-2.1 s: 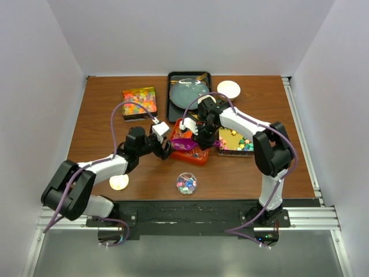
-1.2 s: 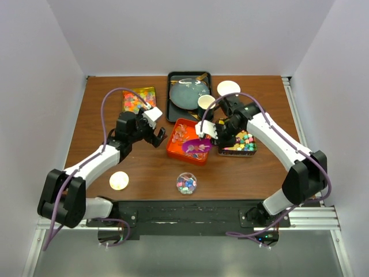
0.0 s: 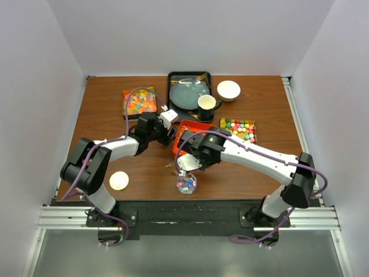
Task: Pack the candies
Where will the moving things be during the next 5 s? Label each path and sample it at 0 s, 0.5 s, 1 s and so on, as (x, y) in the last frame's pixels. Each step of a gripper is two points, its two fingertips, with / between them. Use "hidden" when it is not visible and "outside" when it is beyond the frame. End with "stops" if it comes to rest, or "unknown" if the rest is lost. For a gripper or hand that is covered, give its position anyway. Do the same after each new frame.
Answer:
purple plastic scoop: (199, 164) (206, 156) (215, 142) (222, 130) stops
orange tray of lollipops: (194, 141) (195, 143) (206, 145) (216, 147) stops
gold tin of translucent gummy candies: (140, 103) (140, 103) (140, 103) (139, 103) (139, 104) (140, 112) (141, 120) (141, 125) (141, 125) (142, 125) (144, 126)
gold tin of opaque star candies: (238, 137) (239, 137) (246, 139) (253, 140) stops
green lollipop: (170, 166) (165, 159) stops
robot's left gripper: (166, 128)/(175, 137) (167, 129)/(177, 138) (184, 137)/(194, 148) (148, 99)/(163, 109) (145, 106)/(158, 116) (146, 112)/(153, 118) (144, 132)/(147, 136) (163, 159)/(163, 162) (151, 126)/(159, 136) (150, 123)/(159, 127) (153, 133)/(154, 133)
robot's right gripper: (220, 153)/(217, 148) (230, 150)/(229, 145) (240, 134)/(242, 129) stops

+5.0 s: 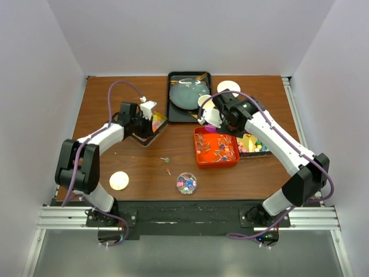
purple plastic scoop: (220, 128) (220, 128) (221, 128) (223, 128) (221, 130) (211, 134) (195, 137) (191, 136) (190, 135) (189, 136) (188, 137)
gold tin of translucent gummy candies: (144, 126) (154, 137) (166, 143) (178, 145) stops
green lollipop: (165, 159) (165, 160) (167, 162) (170, 167) stops
robot's left gripper: (153, 134)/(153, 134) (153, 150)/(153, 151) (166, 156)/(166, 157) (173, 161)/(173, 162) (169, 153)/(170, 163) (172, 134)/(175, 137) (173, 132)/(175, 134) (174, 133)/(175, 133) (174, 135)/(174, 135) stops
robot's right gripper: (239, 133)/(240, 129) (239, 133)/(240, 129) (241, 133)/(242, 128) (243, 133)/(244, 128) (241, 134)/(242, 129) (226, 138)/(227, 132) (209, 140)/(208, 135) (206, 139)/(206, 133) (203, 138)/(203, 132) (203, 143)/(202, 137) (202, 144)/(201, 138)

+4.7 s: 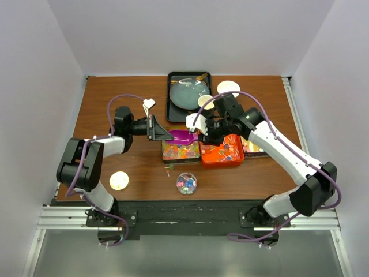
purple plastic scoop: (188, 137) (187, 137) (190, 143) (200, 125) (200, 120) (200, 128) (195, 133) (191, 137) (187, 140) (182, 141) (183, 144)
robot's left gripper: (174, 137)/(174, 137) (173, 137)/(173, 137) (172, 134)/(173, 134) (160, 142)/(171, 152) (156, 163)/(167, 169) (159, 161)/(171, 167) (163, 162)/(173, 170) (163, 162)/(173, 170) (162, 162)/(173, 169) stops
robot's right gripper: (202, 144)/(202, 138) (201, 146)/(200, 138) (203, 146)/(203, 141) (215, 127)/(214, 122) (212, 115)/(210, 111) (210, 122)/(207, 119) (208, 122)/(205, 118) (205, 127)/(202, 124) (200, 136)/(197, 133) (195, 137)/(193, 133) (200, 146)/(199, 142)

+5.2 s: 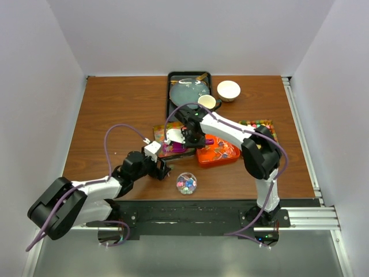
purple plastic scoop: (184, 146) (186, 136) (204, 160) (204, 170) (195, 172) (196, 170) (185, 146) (192, 141) (193, 141) (187, 139) (182, 139)
robot's left gripper: (159, 159)/(170, 168) (160, 153)/(172, 162) (153, 147)/(166, 154) (144, 151)/(160, 154) (144, 149)/(160, 153) (150, 145)/(161, 151) (164, 147)/(164, 148) (148, 144)/(160, 149) (143, 160)/(159, 161) (148, 156)/(163, 156) (149, 155)/(164, 155)
robot's right gripper: (199, 148)/(198, 144) (201, 141)/(201, 136) (225, 153)/(223, 148) (223, 156)/(220, 152) (218, 153)/(214, 149) (221, 154)/(217, 149) (200, 142)/(199, 137) (203, 142)/(203, 137) (205, 144)/(205, 140) (199, 141)/(200, 137) (194, 142)/(195, 138)

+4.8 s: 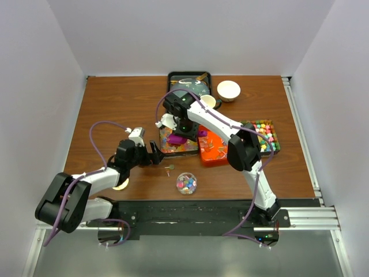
purple plastic scoop: (183, 137) (181, 141) (176, 144) (174, 141) (174, 139) (174, 138) (175, 136) (178, 135) (186, 152) (173, 137) (173, 136)
robot's left gripper: (149, 155)/(164, 155) (149, 155)/(164, 156) (149, 156)/(164, 156) (149, 158)/(165, 159) (144, 144)/(159, 150) (130, 134)/(146, 139) (123, 132)/(139, 136) (121, 131)/(138, 135) (117, 130)/(135, 136) (107, 134)/(125, 136) (108, 132)/(125, 134)
robot's right gripper: (195, 140)/(196, 136) (192, 146)/(194, 143) (187, 151)/(189, 148) (185, 149)/(188, 146) (183, 149)/(186, 146) (183, 147)/(186, 144) (184, 147)/(186, 144) (186, 147)/(189, 143) (202, 163)/(202, 158) (177, 143)/(178, 138) (193, 151)/(193, 146)

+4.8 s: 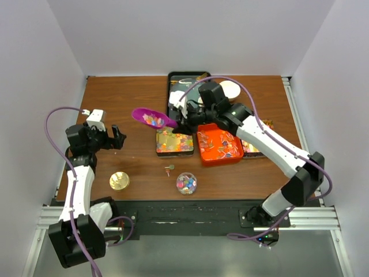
purple plastic scoop: (159, 120) (194, 161) (205, 175) (200, 173) (203, 170) (231, 140) (262, 117) (279, 122) (284, 139) (284, 145) (283, 144)
robot's left gripper: (107, 133)/(125, 136) (110, 133)/(127, 134) (112, 136)/(128, 136) (113, 137)/(129, 137) (113, 136)/(130, 136) (124, 138)/(139, 140) (133, 131)/(147, 135) (132, 128)/(146, 133) (121, 139)/(132, 150) (118, 166)/(121, 184) (116, 173)/(118, 192)
robot's right gripper: (172, 131)/(173, 126) (221, 173)/(219, 167) (228, 173)/(226, 169) (219, 165)/(217, 161) (223, 159)/(221, 155) (245, 146)/(246, 141) (279, 124)/(283, 122) (284, 136)/(289, 135) (281, 149)/(287, 149) (278, 143)/(292, 141) (269, 138)/(288, 136)

